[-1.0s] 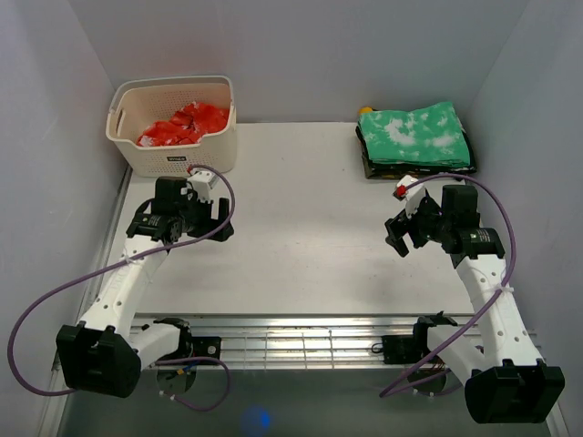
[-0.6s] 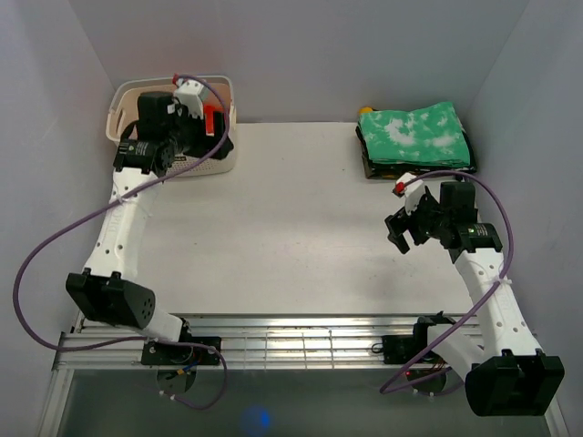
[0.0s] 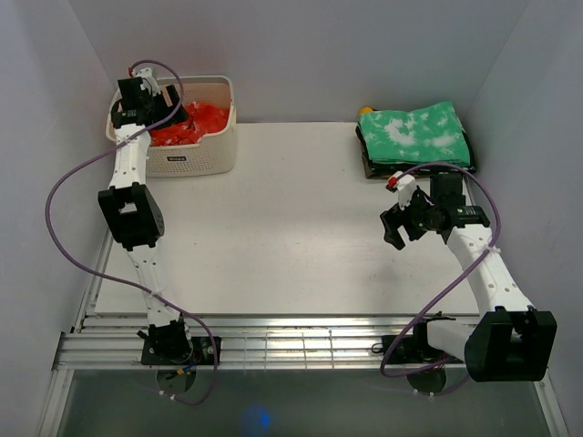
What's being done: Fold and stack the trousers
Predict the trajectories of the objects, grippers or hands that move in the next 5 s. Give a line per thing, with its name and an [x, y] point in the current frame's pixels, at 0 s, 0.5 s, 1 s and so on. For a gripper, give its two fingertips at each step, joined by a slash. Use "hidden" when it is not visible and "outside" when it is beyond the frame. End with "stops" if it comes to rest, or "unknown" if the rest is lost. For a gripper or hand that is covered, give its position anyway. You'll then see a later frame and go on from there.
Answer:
red tie-dye trousers: [183, 127] [183, 128] [182, 128] [180, 131] [178, 123] [159, 87] [165, 93] [243, 183] [262, 207] [282, 230] [293, 244]
robot's left gripper: [164, 122]/[188, 115] [180, 122]/[203, 116] [188, 142]/[211, 140] [196, 149]/[204, 149] [194, 130]/[194, 130] [147, 34]/[148, 34] outside [154, 48]/[155, 48] [292, 195]/[292, 195] [314, 200]/[321, 206] [263, 190]/[276, 203]
robot's right gripper: [385, 237]/[406, 220] [383, 241]/[402, 226] [382, 242]/[402, 227] [381, 240]/[402, 224] [381, 238]/[402, 223] [383, 233]/[405, 217] [381, 234]/[403, 218] [378, 234]/[400, 218] [378, 237]/[400, 222] [375, 248]/[394, 229] [369, 261]/[387, 244]

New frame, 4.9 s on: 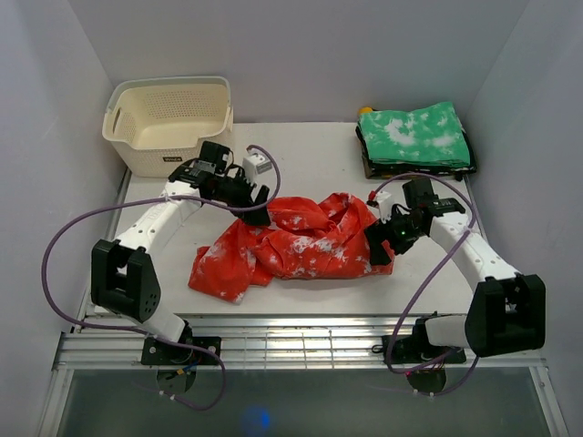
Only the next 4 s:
red tie-dye trousers: [293, 244] [295, 244] [309, 237] [306, 235] [305, 235] [305, 233] [316, 233] [335, 236] [351, 239]
robot's left gripper: [256, 208]/[270, 222] [233, 239]/[243, 247] [223, 226]/[223, 226] [229, 221]/[229, 221] [229, 213]/[229, 213] [224, 213]/[224, 213] [222, 171]/[222, 171] [227, 180]/[227, 180] [294, 302]/[293, 305]
robot's right gripper: [371, 262]/[390, 247] [388, 267]/[389, 266] [426, 199]/[426, 199] [393, 233]/[411, 215] [346, 275]/[355, 257] [345, 269]/[345, 269] [413, 221]/[413, 221] [454, 236]/[454, 236] [464, 234]/[464, 234]

